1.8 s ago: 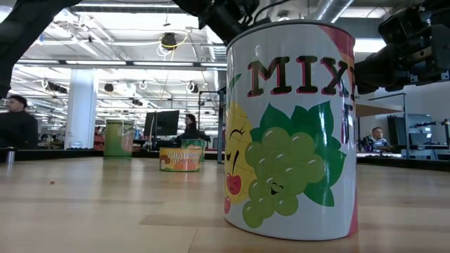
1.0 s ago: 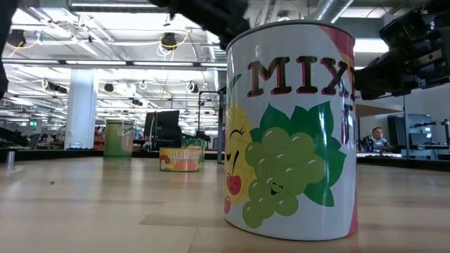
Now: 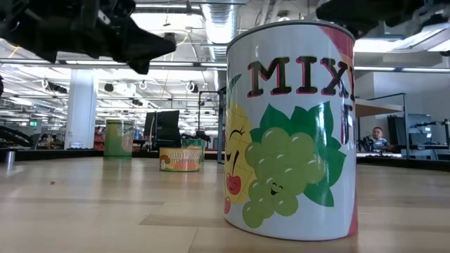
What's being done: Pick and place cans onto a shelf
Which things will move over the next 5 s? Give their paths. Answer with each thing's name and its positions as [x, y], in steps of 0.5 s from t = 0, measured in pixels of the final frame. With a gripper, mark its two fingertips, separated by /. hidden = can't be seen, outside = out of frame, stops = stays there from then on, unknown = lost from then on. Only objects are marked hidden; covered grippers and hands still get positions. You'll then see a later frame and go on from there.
short orange mushroom can: [180, 160] [180, 160] [180, 160] [180, 160] [179, 160] [183, 159] [186, 79] hidden hidden hidden hidden
robot's left gripper: [175, 46]/[175, 46] [170, 63]/[170, 63] [170, 67]/[170, 67] [147, 50]/[147, 50] [143, 50]/[143, 50] [144, 51]/[144, 51] [145, 57]/[145, 57] stops
robot's right gripper: [319, 11]/[319, 11] outside [179, 40]/[191, 48] [163, 116]/[177, 112] [170, 160]/[181, 152] [173, 159]/[174, 158] [165, 65]/[166, 65] [224, 37]/[224, 37] [239, 72]/[239, 72] [240, 86]/[241, 86] [242, 90]/[243, 91]

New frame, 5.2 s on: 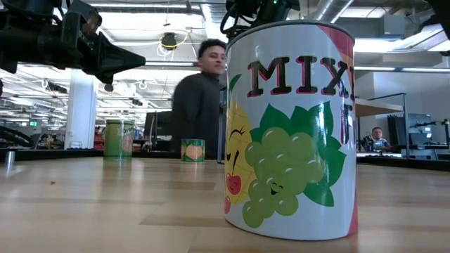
robot's left gripper: [145, 61]/[145, 61] [145, 61]/[145, 61] [145, 61]/[145, 61] [144, 60]/[144, 60] [145, 55]/[145, 55] [169, 27]/[169, 27] outside [255, 34]/[237, 25] [242, 38]/[221, 33] [250, 26]/[230, 26] [253, 2]/outside
robot's right gripper: [243, 91]/[245, 91] [247, 91]/[250, 91] [248, 79]/[252, 80] [257, 23]/[257, 23] [279, 17]/[279, 18] [316, 47]/[316, 47] [326, 55]/[326, 56] stops

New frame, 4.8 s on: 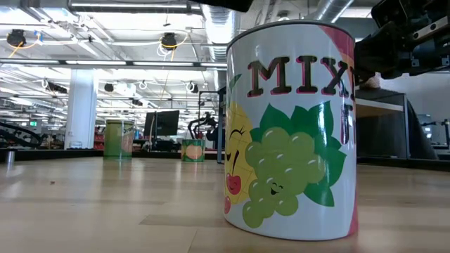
white mixed fruit can: [291, 131] [291, 131] [292, 131] [283, 86] [277, 130] [274, 137] [274, 142] [274, 143] [273, 143] [272, 143] [286, 115]
robot's left gripper: outside [264, 15]/[222, 14] [263, 66]/[238, 72] [270, 38]/[269, 38] [279, 97]/[279, 97] [280, 102]/[279, 101] [283, 48]/[281, 45] [225, 18]/[224, 16] [193, 44]/[193, 43] [193, 52]/[193, 51] [192, 59]/[192, 57]
robot's right gripper: [328, 53]/[328, 53] [328, 53]/[328, 53] [328, 53]/[328, 53] [328, 53]/[328, 53] [328, 53]/[328, 53] [328, 53]/[328, 53] [327, 50]/[326, 51] [303, 47]/[301, 50] [295, 80]/[284, 84] [293, 124]/[283, 122] [308, 67]/[307, 68]

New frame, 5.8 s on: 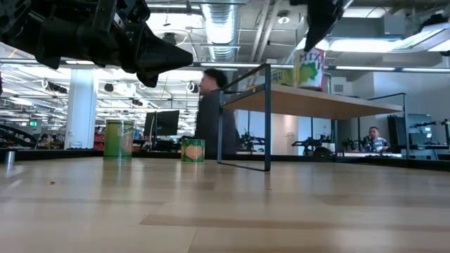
white mixed fruit can: [309, 69] [306, 75] [304, 78] stops
green can with peach pictures: [193, 150] [193, 150] [193, 150] [193, 150] [193, 150] [193, 149] [194, 144] [195, 140] [206, 139] [233, 145] [259, 151]
robot's left gripper: [192, 59]/[192, 58] [193, 59]/[192, 57] [193, 59]/[192, 57] [192, 62]/[192, 60] [199, 90]/[199, 90] [187, 124]/[188, 125] [197, 142]/[198, 148] [195, 145]/[195, 146] [204, 109]/[204, 109] [252, 121]/[252, 121] [268, 120]/[268, 120]
robot's right gripper: [305, 50]/[305, 51] [301, 63]/[301, 63] [298, 63]/[298, 64] [303, 38]/[303, 40] [320, 48]/[319, 49] [335, 47]/[334, 48] [339, 47]/[338, 47] [339, 47]/[338, 47] [356, 31]/[355, 32] outside/[379, 0] outside

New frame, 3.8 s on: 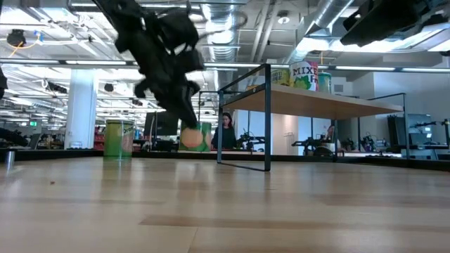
green can with peach pictures: [195, 137] [222, 143] [248, 149] [265, 153] [265, 153] [266, 154] [266, 154] [279, 147] [311, 119] [346, 76] [335, 86]
robot's left gripper: [195, 126]/[195, 126] [230, 113]/[230, 113] [265, 127]/[265, 127] [261, 103]/[258, 103] [233, 57]/[232, 55] [190, 33]/[190, 33] [188, 59]/[188, 59] [186, 68]/[186, 67] [186, 73]/[186, 73] stops
robot's right gripper: [345, 39]/[344, 40] [375, 8]/[373, 9] outside outside [358, 18]/[358, 18] [311, 45]/[305, 53] [288, 118]/[278, 118] [283, 146]/[275, 142] [325, 69]/[324, 70] [343, 58]/[343, 59] [330, 78]/[330, 78]

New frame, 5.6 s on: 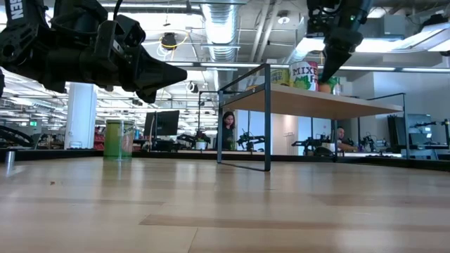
robot's left gripper: [187, 75]/[187, 75] [187, 75]/[187, 75] [186, 76]/[186, 76] [187, 77]/[187, 77] [199, 80]/[199, 80] [146, 85]/[145, 85] outside outside outside outside [147, 32]/[146, 32]
robot's right gripper: [321, 81]/[321, 81] [318, 80]/[318, 80] [322, 68]/[322, 69] [336, 55]/[336, 55] [340, 44]/[340, 45] [354, 46]/[354, 46] [361, 50]/[361, 51] [362, 57]/[361, 57] [362, 58]/[361, 58] [359, 58]/[359, 58] [347, 63]/[347, 63]

